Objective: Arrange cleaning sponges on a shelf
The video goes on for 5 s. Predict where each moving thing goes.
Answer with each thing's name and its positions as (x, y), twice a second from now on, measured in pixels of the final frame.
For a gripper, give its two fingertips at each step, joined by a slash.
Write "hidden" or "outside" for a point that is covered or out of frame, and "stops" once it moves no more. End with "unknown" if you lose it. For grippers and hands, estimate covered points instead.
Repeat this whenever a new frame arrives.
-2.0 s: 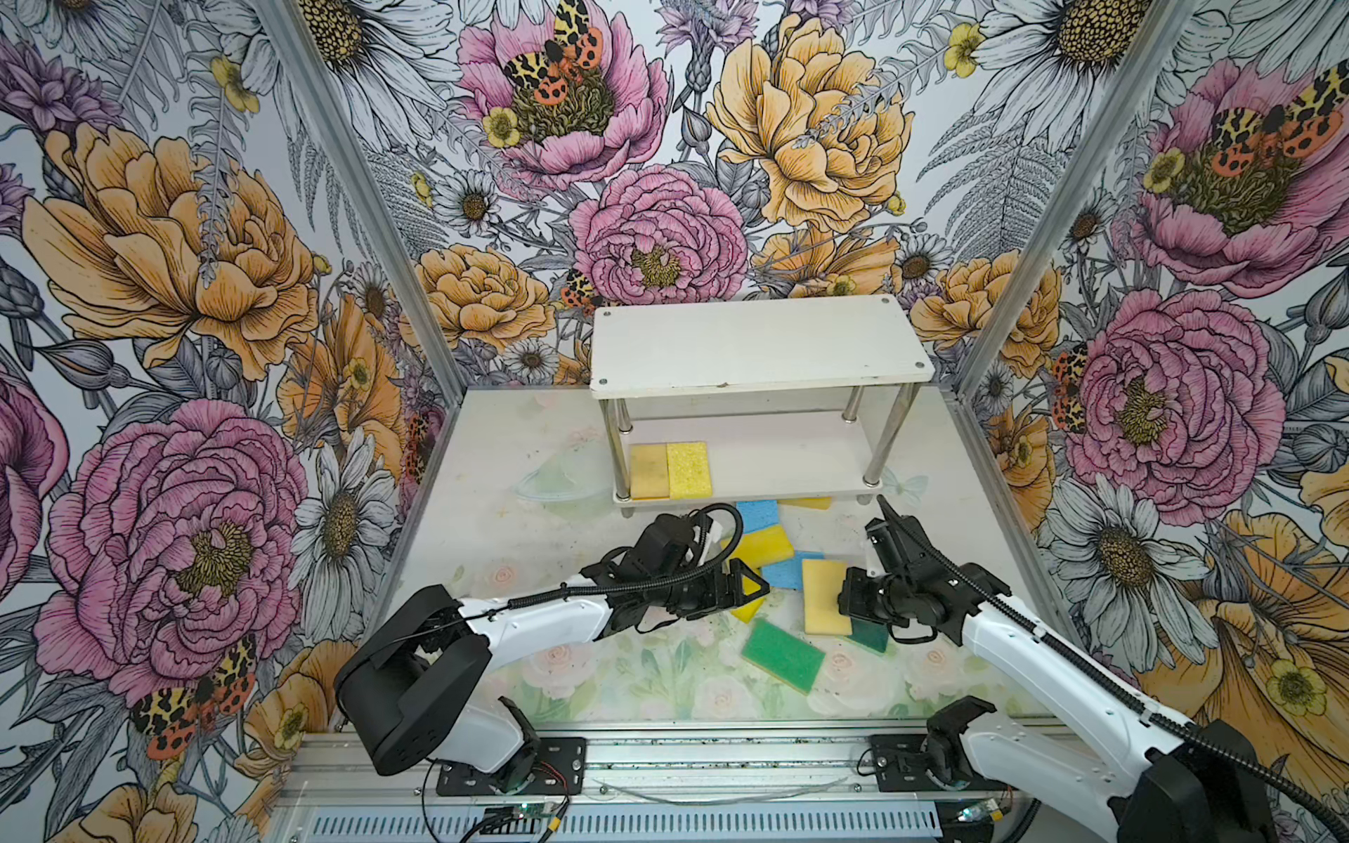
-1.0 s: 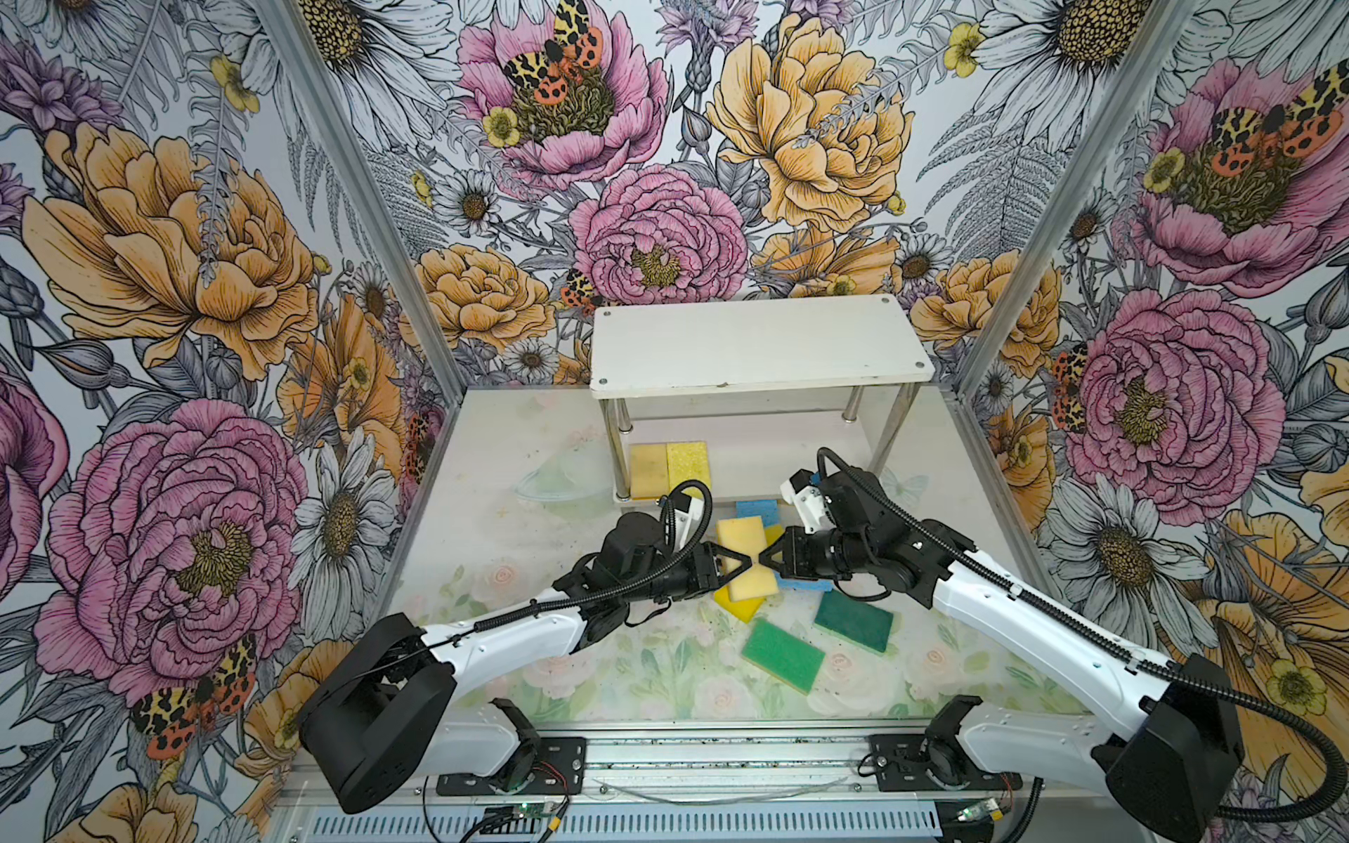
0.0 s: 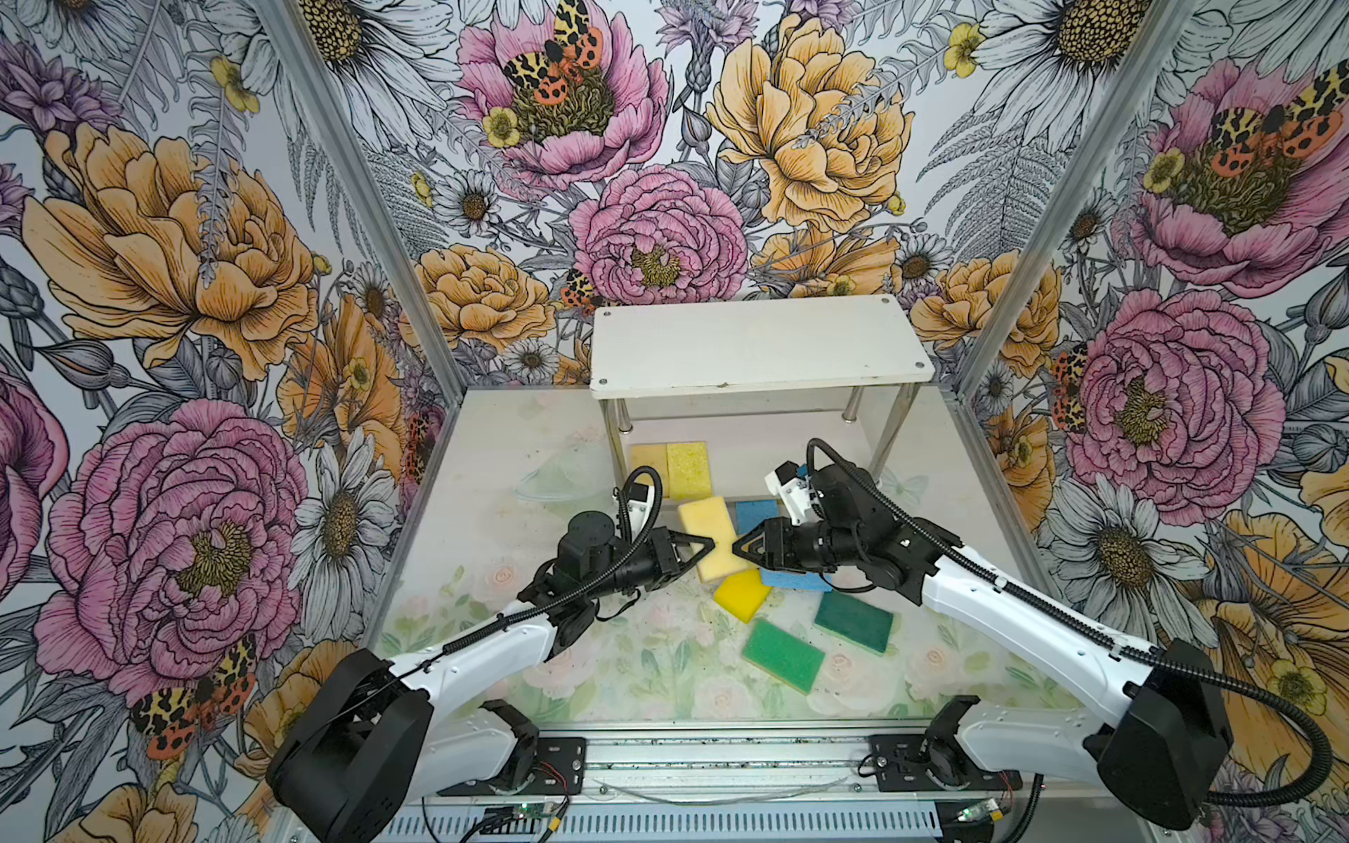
pale yellow sponge: (715, 537) (708, 535) (705, 537) (714, 514) (734, 479) (736, 471) stops
robot's left gripper: (711, 546)/(713, 544) (707, 544)/(709, 541) (704, 546)/(707, 543) (664, 547)/(682, 526) (620, 551)/(642, 526) (622, 554)/(643, 529) (623, 555)/(644, 529) (618, 554)/(639, 527) (619, 557)/(642, 529) (650, 578)/(679, 555) (656, 574)/(686, 552)
robot's right gripper: (733, 549)/(747, 551) (728, 553)/(738, 554) (728, 555)/(729, 555) (734, 538)/(735, 539) (752, 492)/(753, 492) (753, 479)/(754, 479) (748, 476)/(748, 476) (747, 478)/(749, 478) (747, 479)/(764, 484) (782, 547)/(805, 561) (786, 556)/(803, 574)

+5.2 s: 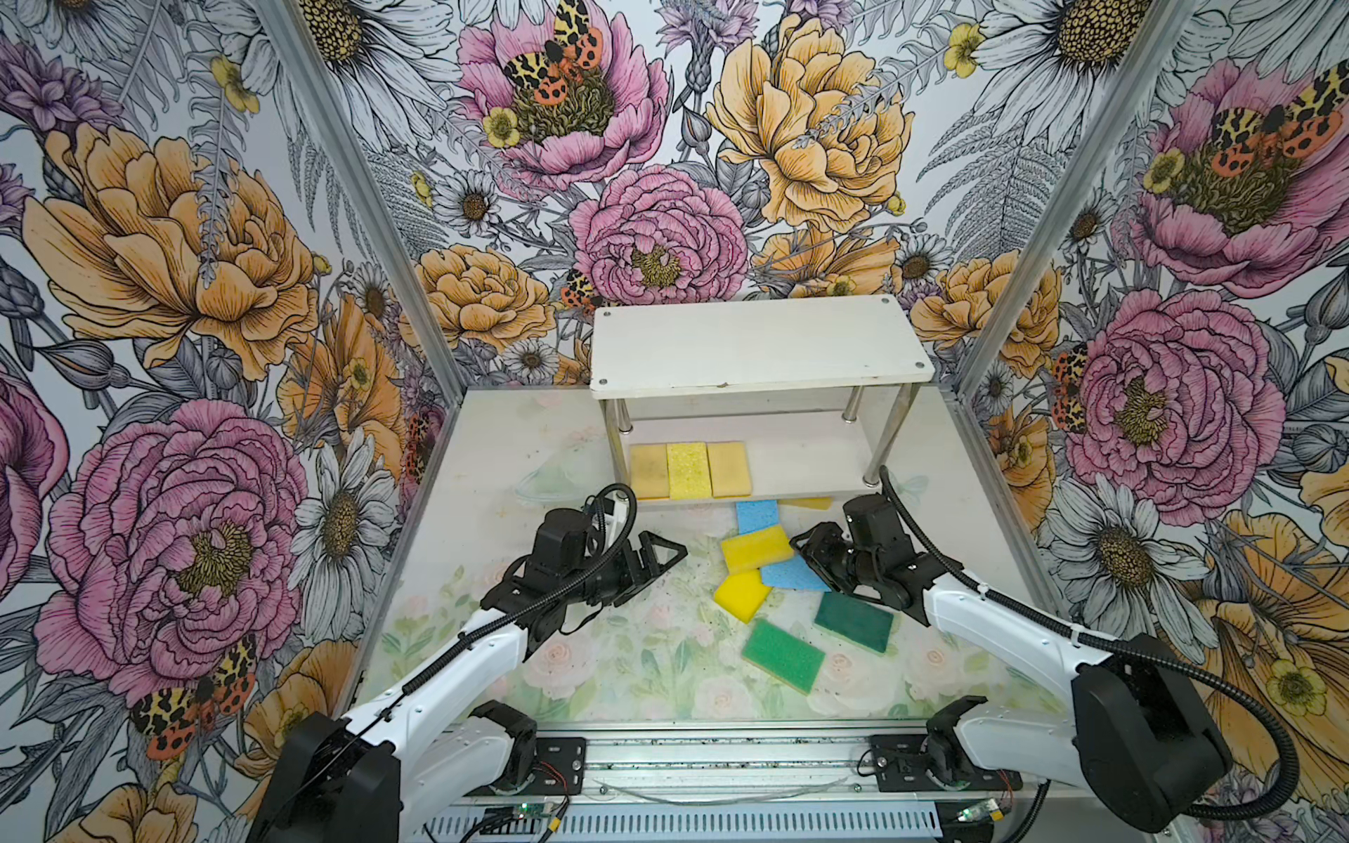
bright yellow sponge: (757, 548) (757, 548) (757, 548) (743, 561) (731, 570) (719, 577) (715, 580) (716, 580) (715, 573) (691, 544) (675, 527)
robot's left gripper: (656, 574)/(686, 552) (652, 571)/(681, 548) (647, 568)/(676, 545) (645, 565)/(669, 541) (684, 580)/(701, 563) (707, 573)/(715, 564) (713, 572)/(716, 568) (715, 570)/(716, 569) (714, 566)/(715, 565) (681, 536)/(682, 535) (665, 521)/(666, 520)
robot's right gripper: (792, 541)/(807, 558) (773, 541)/(790, 558) (775, 541)/(777, 544) (765, 551)/(767, 552) (739, 549)/(740, 550) (730, 557)/(731, 558) (729, 559)/(730, 560) (729, 559)/(730, 560) (725, 548)/(735, 555) (733, 519)/(750, 528) (708, 548)/(726, 555)

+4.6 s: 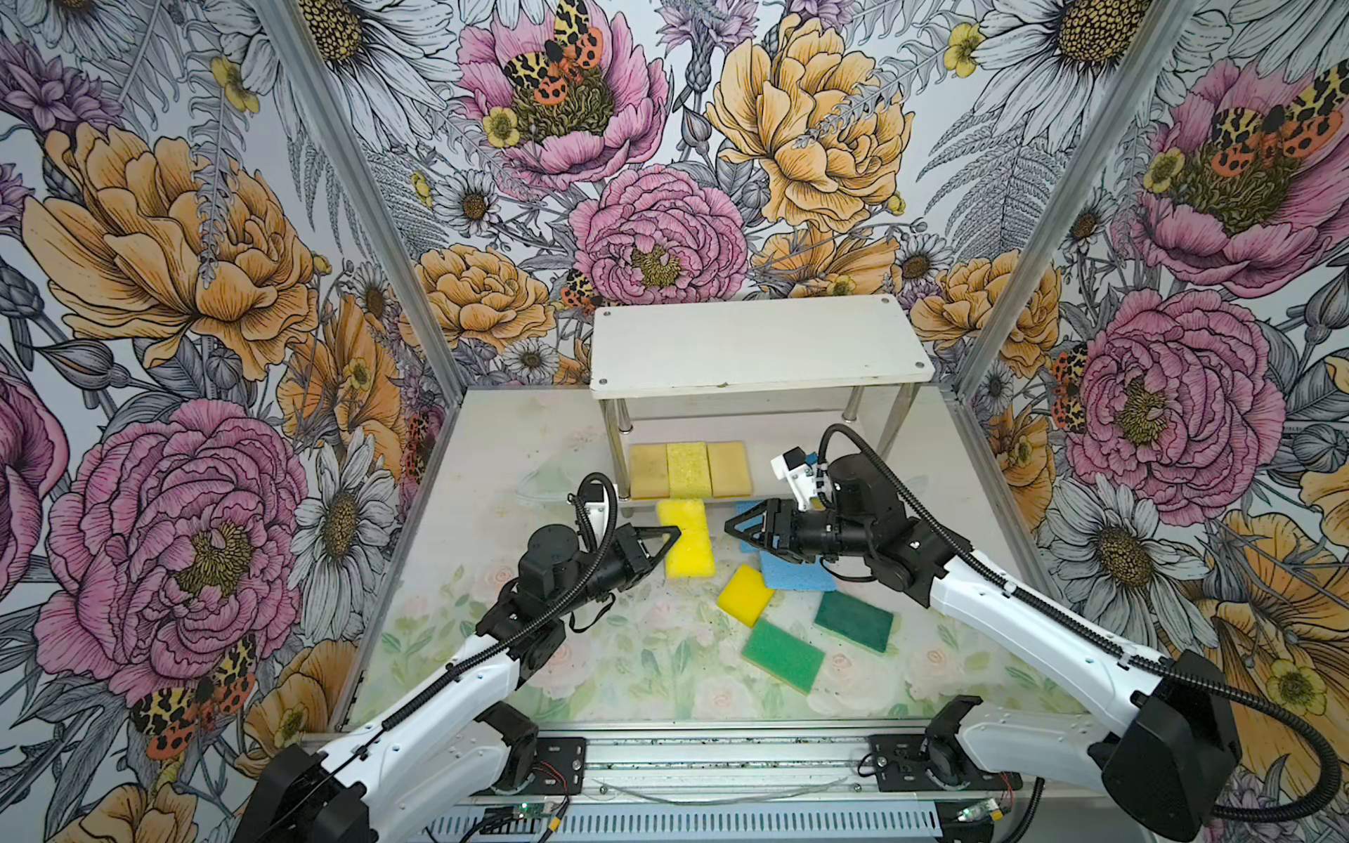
bright yellow sponge: (685, 537) (672, 525) (668, 525) (670, 526) (677, 523) (724, 501) (770, 476) stops
robot's left gripper: (677, 532)/(678, 531) (663, 520)/(665, 518) (661, 521)/(662, 519) (660, 522)/(661, 521) (647, 527)/(660, 509) (618, 535)/(629, 514) (610, 546)/(620, 524) stops
robot's right gripper: (727, 526)/(744, 534) (702, 554)/(720, 560) (689, 554)/(702, 557) (692, 557)/(693, 557) (694, 554)/(695, 554) (758, 523)/(759, 523) (791, 497)/(792, 498) (789, 488)/(790, 488) (786, 488)/(786, 489) (781, 488)/(787, 489) (784, 486)/(805, 491)

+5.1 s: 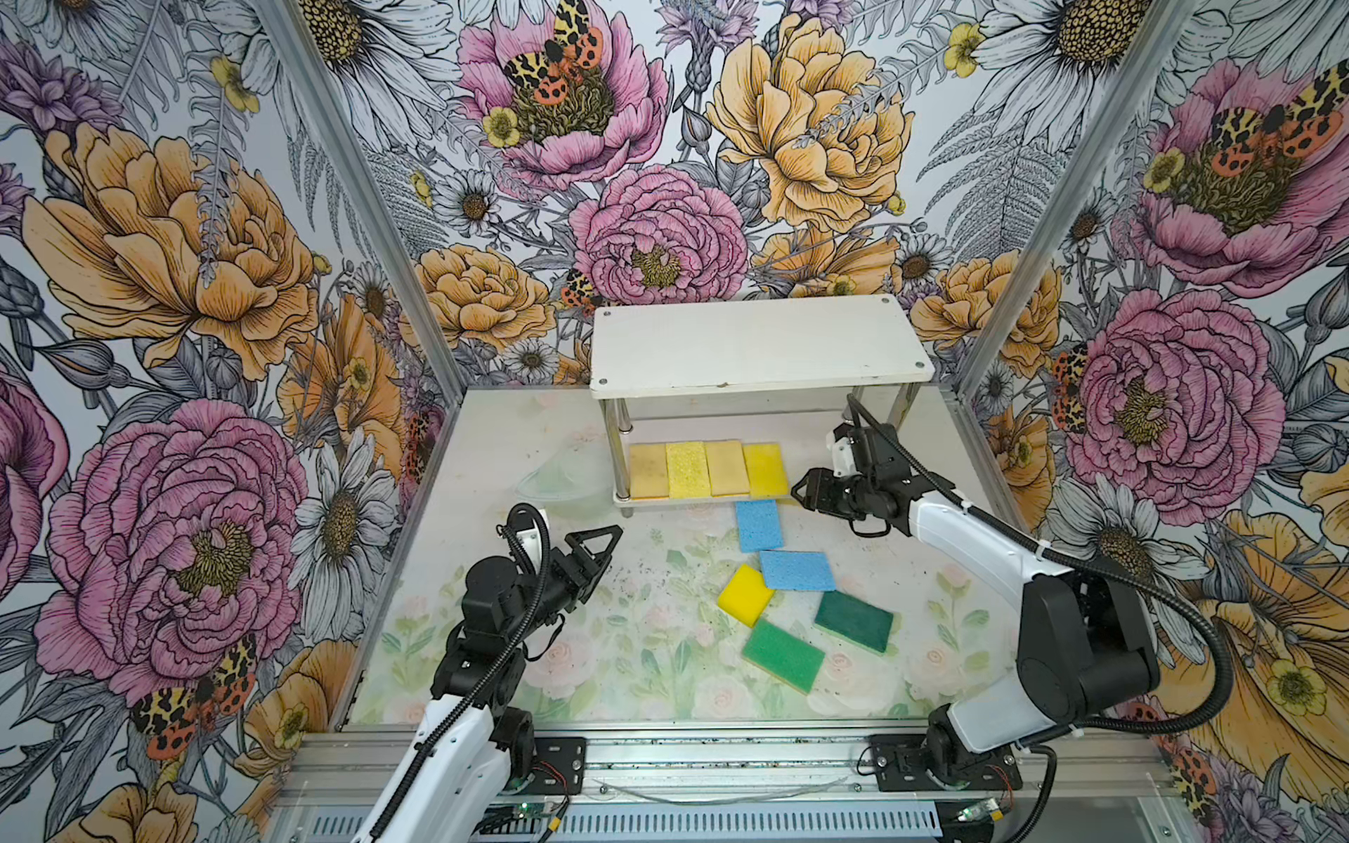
orange-yellow sponge: (803, 495) (803, 495) (803, 495) (803, 495) (801, 495) (797, 493) (819, 514) (830, 542) (828, 542) (847, 535) (854, 512)
robot's right gripper: (794, 491)/(816, 497) (827, 517)/(849, 525) (828, 509)/(849, 514) (821, 503)/(841, 507) (815, 501)/(835, 505) (816, 496)/(827, 499) (834, 516)/(834, 516) (843, 564)/(862, 574) (847, 550)/(867, 561) (870, 546)/(871, 546) (874, 524)/(875, 525)

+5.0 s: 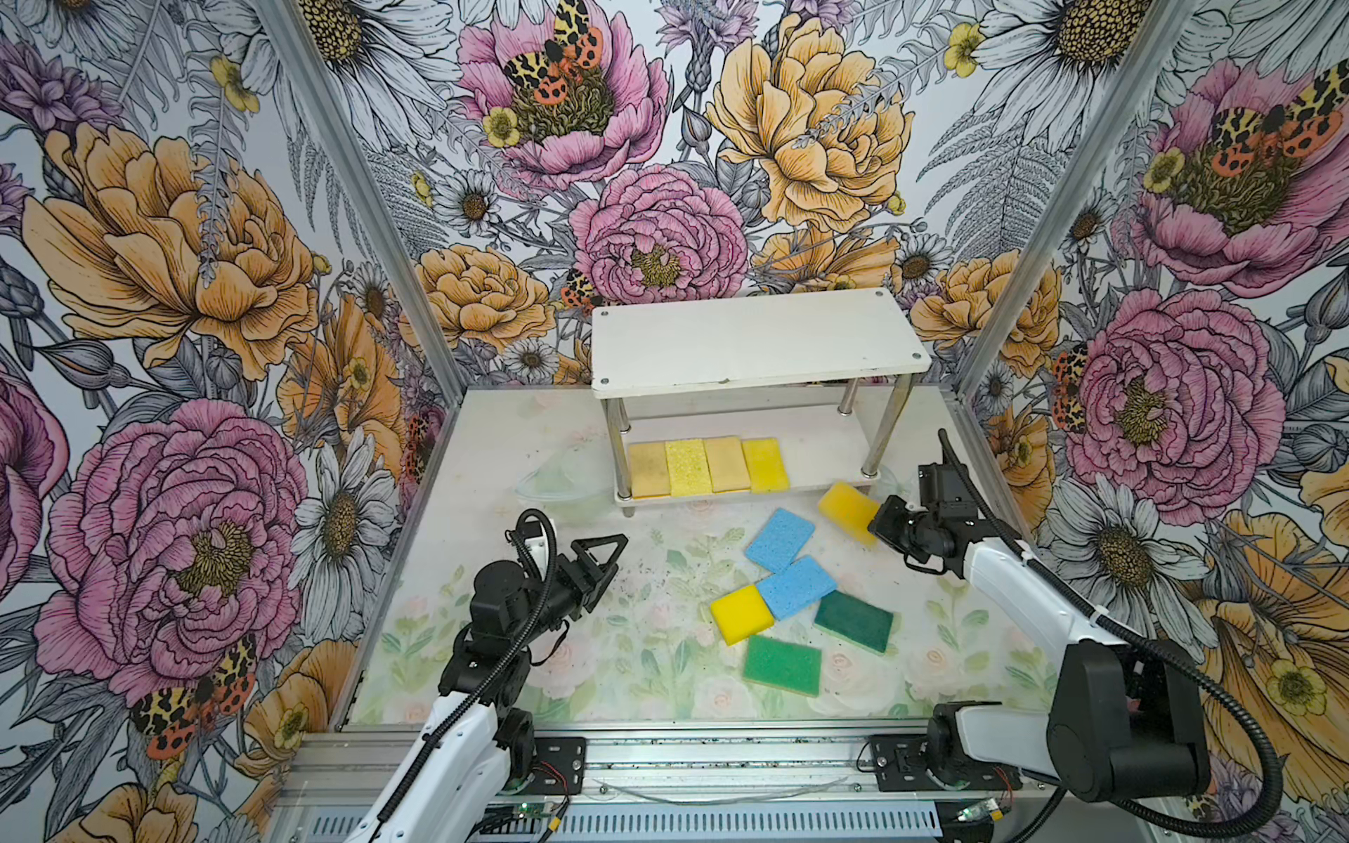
orange-yellow sponge: (854, 512) (811, 531) (794, 533) (793, 526) (787, 521) (736, 526) (710, 534) (701, 537) stops
robot's left gripper: (616, 565)/(625, 539) (614, 563)/(623, 538) (611, 561)/(620, 537) (604, 565)/(612, 540) (609, 567)/(617, 543) (676, 569)/(691, 550) (693, 541)/(702, 532) (678, 526)/(680, 524) (696, 539)/(697, 537) stops
robot's right gripper: (874, 524)/(875, 525) (830, 537)/(831, 538) (814, 538)/(815, 539) (806, 520)/(807, 520) (812, 531)/(813, 532) (756, 539)/(757, 540) (735, 545)/(736, 545) (726, 536)/(742, 540) (729, 537)/(744, 534) (728, 548)/(742, 543) (727, 557)/(739, 553)

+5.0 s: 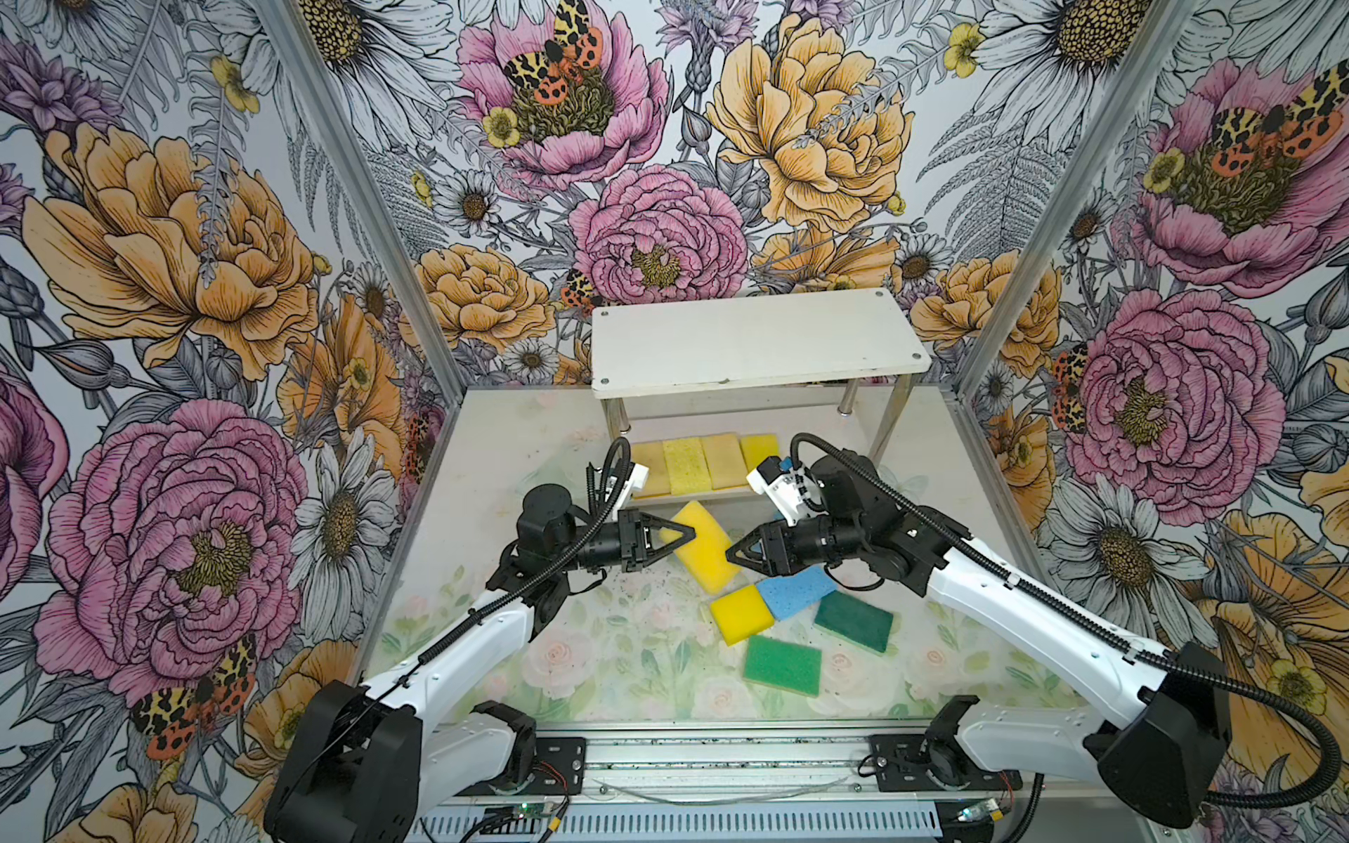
orange-yellow sponge: (706, 546) (706, 546) (774, 501) (830, 467) (823, 450) (806, 453) stops
robot's left gripper: (693, 536)/(694, 534) (692, 536)/(695, 531) (657, 532)/(671, 516) (615, 541)/(638, 523) (609, 548)/(632, 528) stops
robot's right gripper: (727, 557)/(740, 552) (735, 554)/(736, 554) (785, 524)/(786, 524) (846, 486)/(847, 486) (839, 464)/(840, 464) (825, 469)/(826, 469) (820, 468)/(821, 468) (816, 466)/(828, 469) (812, 464)/(831, 468) (806, 464)/(824, 468) (808, 454)/(834, 460)

